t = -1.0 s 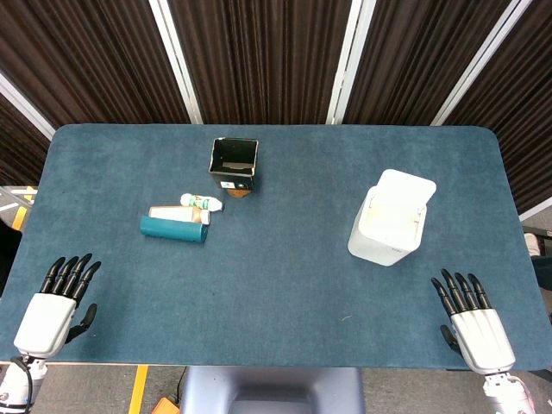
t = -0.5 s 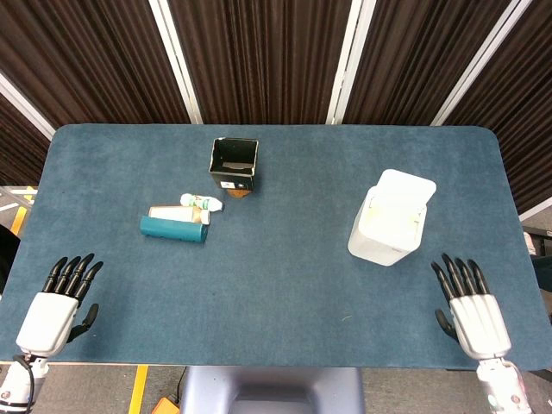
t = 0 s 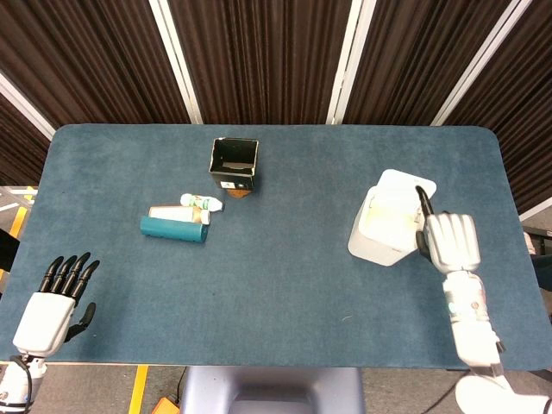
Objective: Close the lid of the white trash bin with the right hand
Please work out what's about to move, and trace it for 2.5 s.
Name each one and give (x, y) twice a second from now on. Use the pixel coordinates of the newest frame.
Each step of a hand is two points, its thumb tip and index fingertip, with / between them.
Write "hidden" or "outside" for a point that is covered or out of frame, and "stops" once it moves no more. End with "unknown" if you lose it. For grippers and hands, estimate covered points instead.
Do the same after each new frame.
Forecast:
white trash bin lid: (405, 190) (405, 190) (404, 191) (399, 200) (394, 216) (394, 216)
right hand: (418, 232)/(417, 186) (402, 197)/(398, 161) (409, 203)/(405, 174) (409, 229)/(401, 202) (412, 259)/(402, 228) (426, 283)/(413, 244)

